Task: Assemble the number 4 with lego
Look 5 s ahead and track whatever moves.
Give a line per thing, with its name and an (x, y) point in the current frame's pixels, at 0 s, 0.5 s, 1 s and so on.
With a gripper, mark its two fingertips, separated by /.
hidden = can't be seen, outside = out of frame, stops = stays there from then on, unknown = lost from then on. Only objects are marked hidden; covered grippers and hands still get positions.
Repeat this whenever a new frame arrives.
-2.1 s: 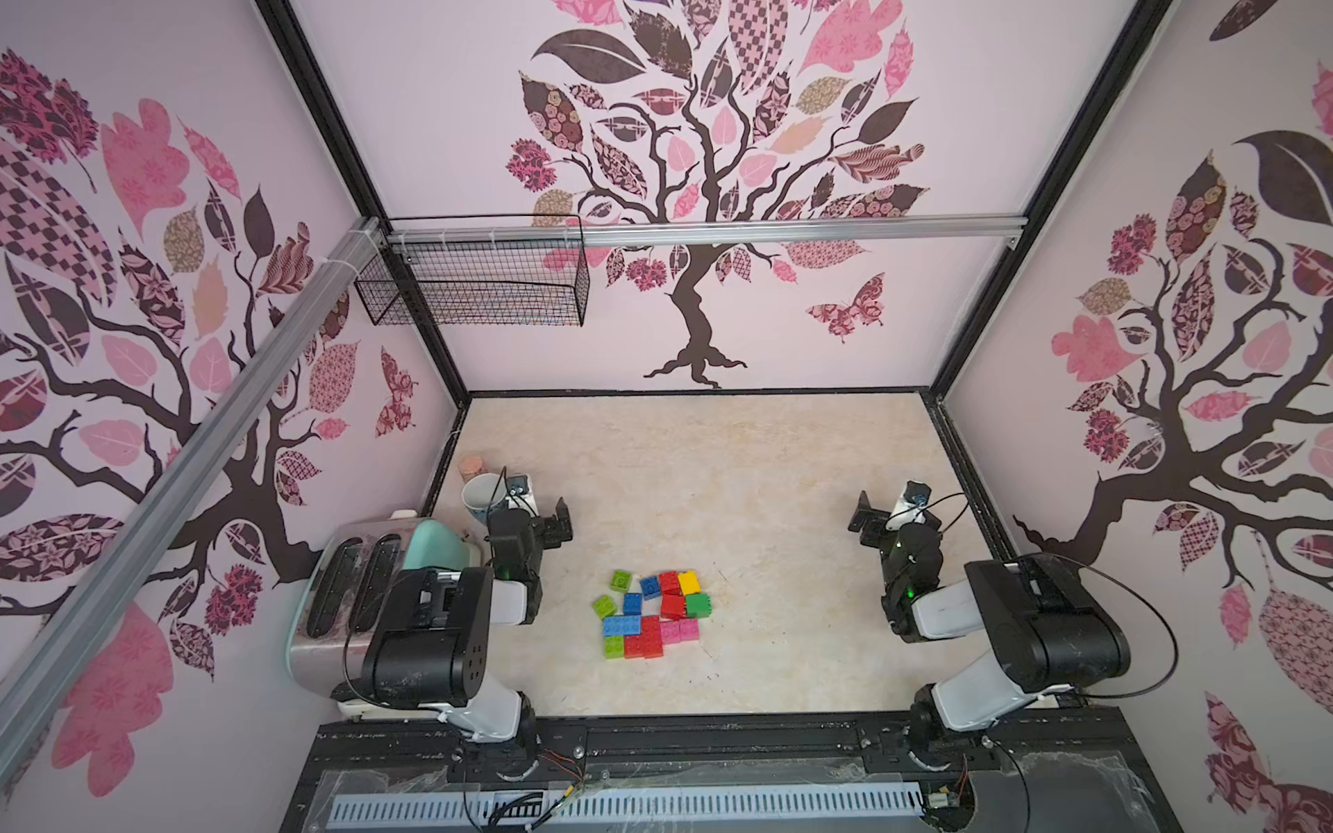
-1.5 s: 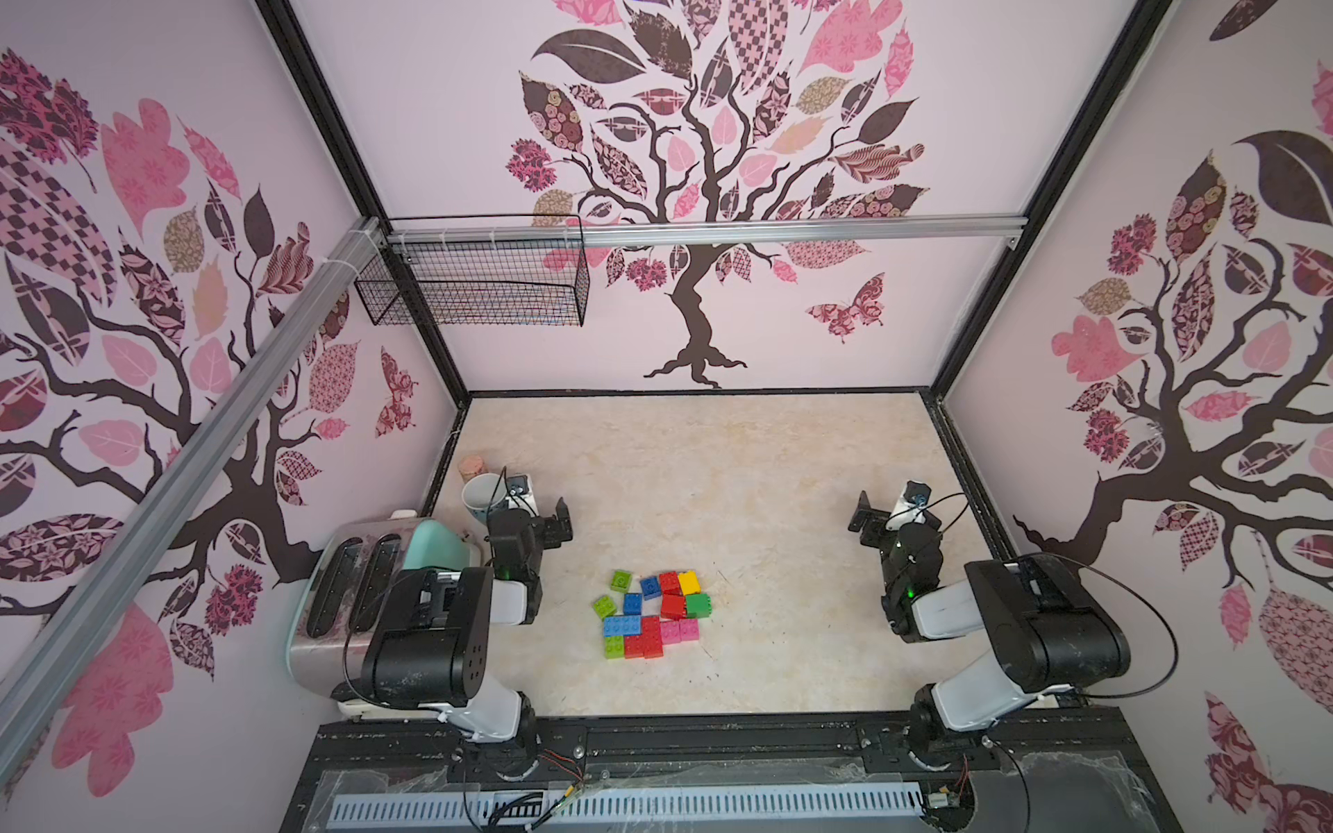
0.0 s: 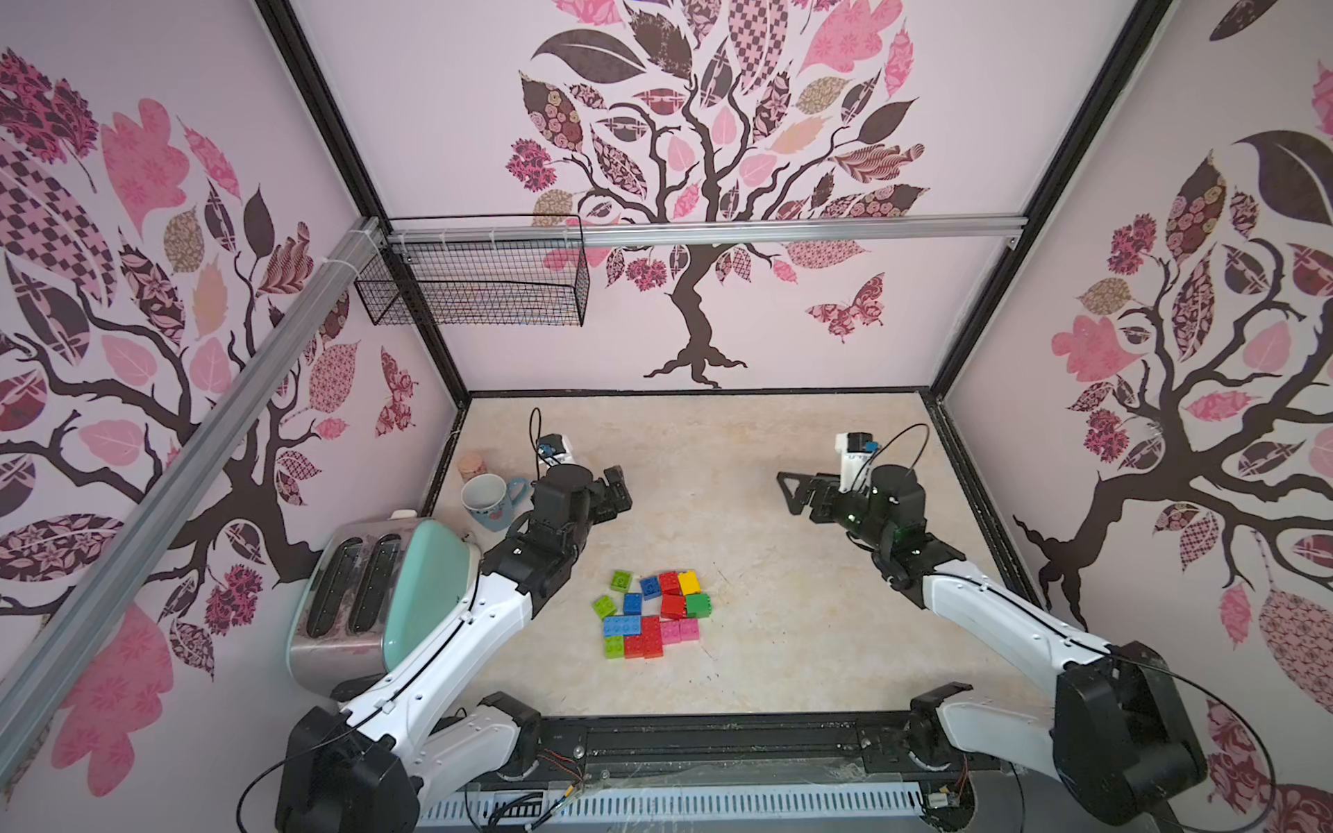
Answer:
small blue brick: (631, 604) (631, 604) (631, 604) (631, 604) (631, 604) (631, 604) hidden (646, 612) (656, 616) hidden hidden
robot's left gripper: (569, 485)/(618, 470) (537, 569)/(589, 546) (520, 608)/(566, 573) (515, 613)/(560, 576) (515, 613)/(560, 575) (516, 611)/(561, 574) (518, 613)/(562, 577) (520, 614)/(564, 577) (529, 613)/(572, 577) (513, 612)/(546, 568) (550, 599)/(584, 560)
robot's right gripper: (777, 475)/(814, 476) (689, 635)/(706, 588) (668, 635)/(669, 603) (619, 606)/(624, 577) (629, 610)/(634, 585) (629, 613)/(632, 591) (633, 618)/(636, 600) (636, 618)/(641, 601) (651, 627)/(657, 609) (633, 657)/(638, 637) (660, 645)/(664, 626)

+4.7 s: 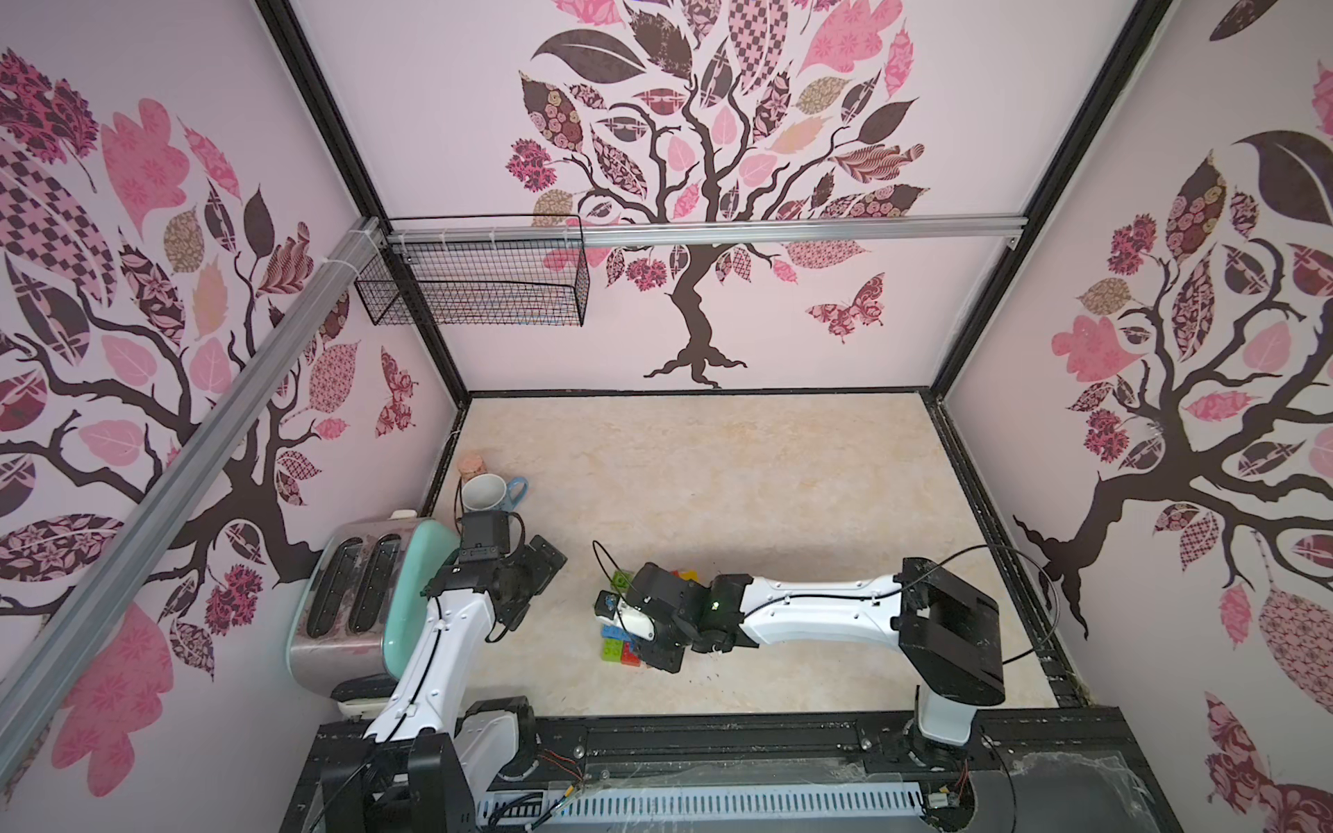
small blue brick: hidden hidden hidden hidden hidden (671, 629) (672, 629) (673, 629) (718, 581) hidden hidden
small pink brick: hidden hidden hidden (673, 633) (673, 633) (673, 633) (673, 633) (673, 633) (719, 588) hidden hidden
robot's left gripper: (528, 601)/(561, 559) (552, 600)/(588, 562) (550, 600)/(587, 564) (550, 601)/(587, 564) (550, 601)/(587, 565) (549, 603)/(586, 566) (548, 604)/(585, 568) (547, 604)/(585, 568) (546, 589)/(587, 556) (565, 601)/(615, 581) (579, 644)/(613, 635)
robot's right gripper: (635, 652)/(641, 632) (670, 639)/(673, 620) (669, 636)/(668, 617) (667, 637)/(666, 618) (670, 637)/(668, 618) (673, 638)/(670, 619) (674, 637)/(672, 618) (679, 640)/(677, 621) (701, 593)/(709, 574) (761, 585)/(778, 579) (753, 593)/(776, 583)

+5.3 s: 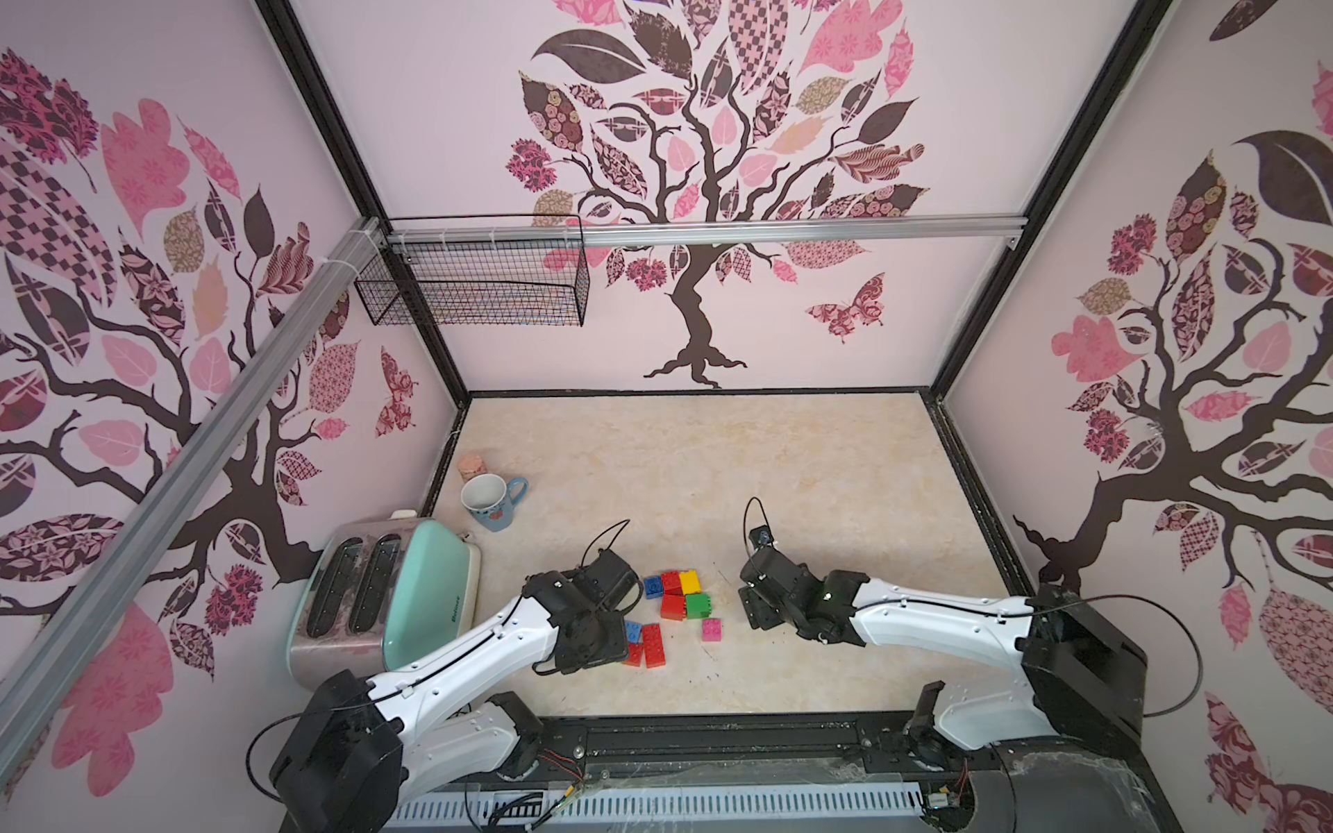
small red brick: (631, 654) (631, 654) (631, 654) (631, 653) (629, 643) hidden hidden hidden hidden hidden (683, 616)
robot's left gripper: (587, 658)/(619, 651) (567, 647)/(605, 635) (524, 638)/(571, 599) (510, 625)/(554, 583) (512, 631)/(557, 589) (514, 629)/(559, 589) (515, 628)/(560, 588) (517, 628)/(562, 588) (518, 628)/(563, 589) (519, 628)/(564, 589) (564, 604)/(610, 583)
robot's right gripper: (746, 596)/(784, 579) (684, 629)/(706, 591) (635, 664)/(642, 625) (626, 670)/(632, 634) (631, 642)/(638, 611) (636, 663)/(639, 630) (621, 664)/(622, 633) (627, 667)/(626, 633) (633, 661)/(631, 634) (630, 658)/(628, 639) (696, 574)/(706, 559)

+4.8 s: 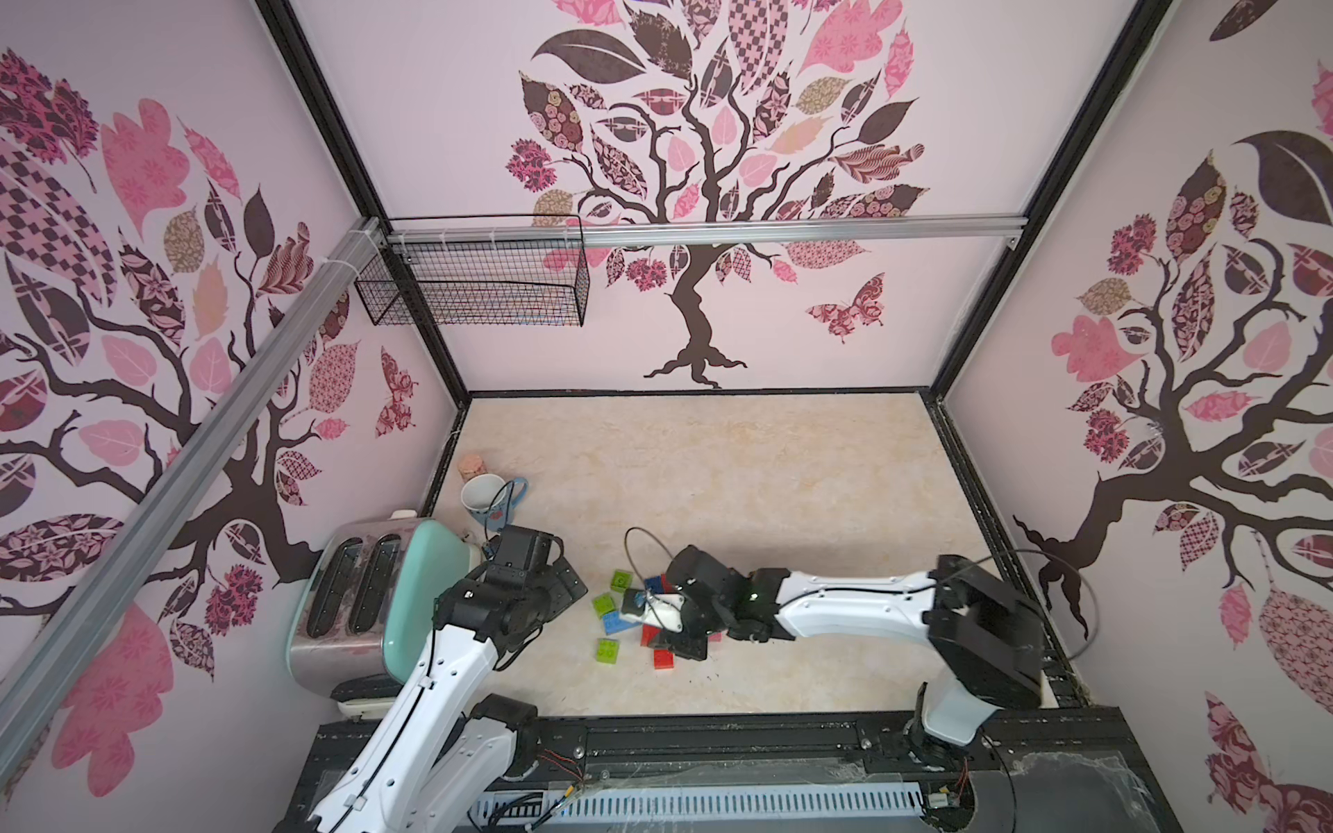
small red brick: (650, 635) (734, 587) (774, 568) (776, 572) hidden hidden hidden hidden hidden hidden (760, 569)
robot's left gripper: (528, 619)/(574, 584) (672, 582)/(693, 580) (734, 594)/(734, 594) (745, 599)/(746, 599) (749, 596)/(749, 596) (747, 591)/(749, 591) (738, 588)/(743, 588) (739, 602)/(747, 602) (679, 544)/(720, 541) (629, 585)/(681, 587) (631, 656)/(668, 660)
robot's right gripper: (650, 643)/(652, 624) (767, 567)/(781, 561) (771, 574)/(786, 569) (772, 581)/(786, 576) (771, 583)/(786, 578) (769, 584)/(785, 579) (763, 588)/(779, 582) (768, 591)/(785, 587) (763, 583)/(780, 579) (745, 575)/(773, 568) (757, 568)/(809, 558)

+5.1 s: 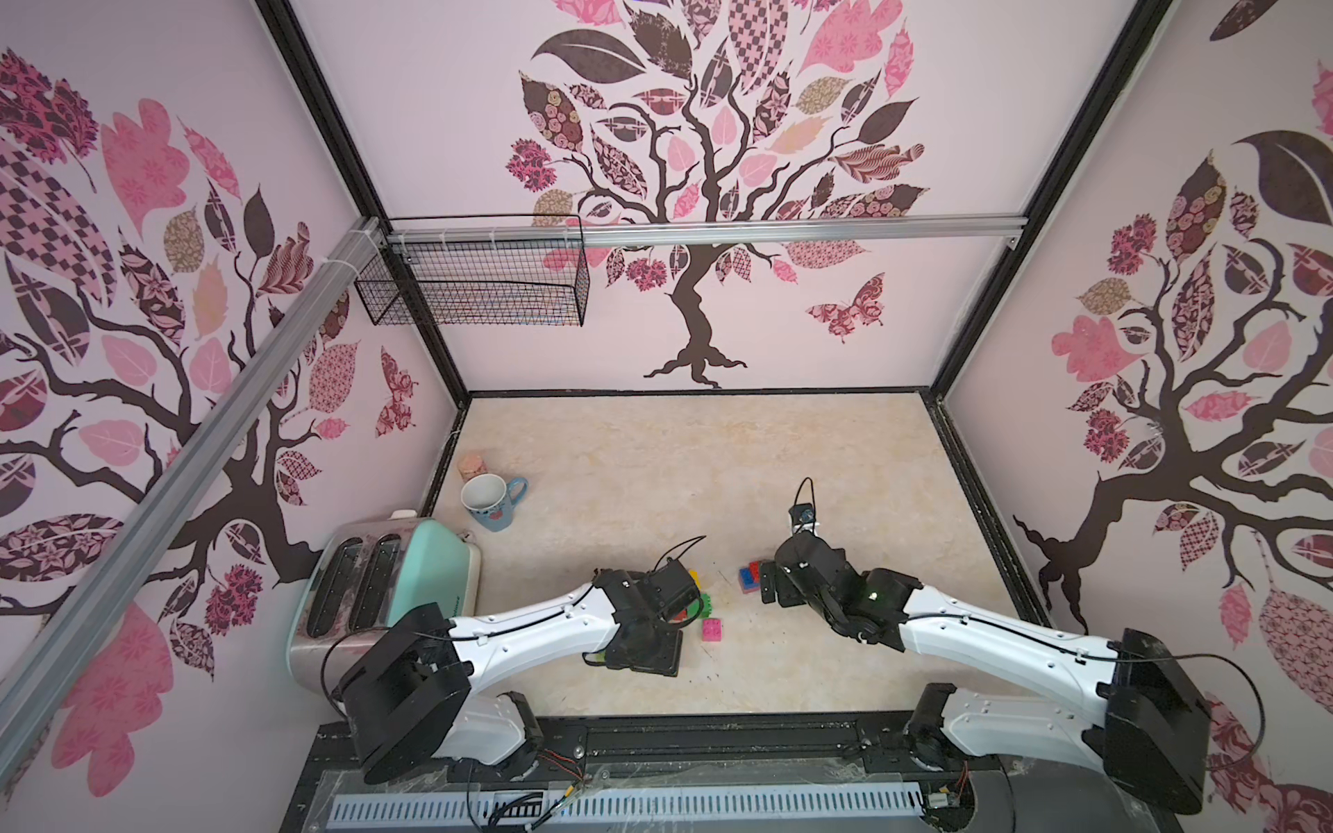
robot's left gripper: (635, 661)/(671, 666) (639, 658)/(668, 664) (633, 653)/(652, 657) (639, 643)/(655, 647) (654, 627)/(666, 632) (681, 574)/(692, 584) (703, 578)/(708, 592) (721, 577)/(725, 590) stops
robot's right gripper: (760, 567)/(813, 558) (760, 559)/(813, 552) (759, 555)/(812, 548) (759, 552)/(812, 545) (770, 548)/(822, 541) (775, 547)/(824, 539) (767, 550)/(802, 546) (768, 557)/(777, 557) (759, 566)/(759, 566) stops

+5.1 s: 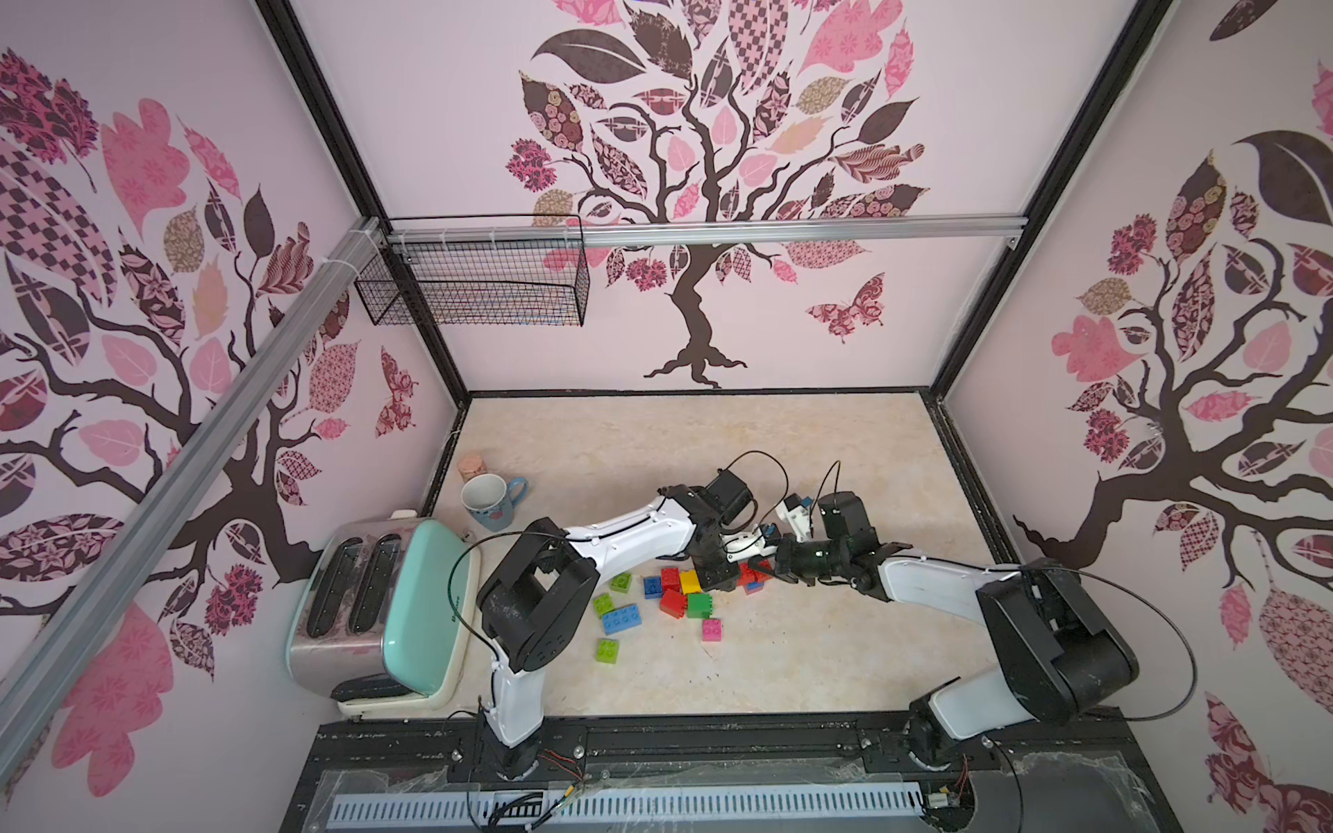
robot's left gripper: (725, 573)/(729, 585) (728, 577)/(732, 589) (728, 579)/(732, 591) (729, 579)/(733, 590) (728, 575)/(733, 588) (726, 549)/(740, 579) (663, 479)/(711, 509) (626, 468)/(682, 478) (606, 471)/(663, 478) (556, 524)/(609, 512) (548, 540)/(601, 525)
robot's right gripper: (749, 565)/(750, 565) (750, 569)/(750, 569) (747, 572)/(748, 572) (746, 577)/(747, 577) (750, 576)/(751, 576) (751, 576)/(752, 576) (751, 575)/(752, 575) (752, 569)/(756, 573) (750, 551)/(764, 554) (697, 549)/(721, 536) (674, 575)/(692, 546)

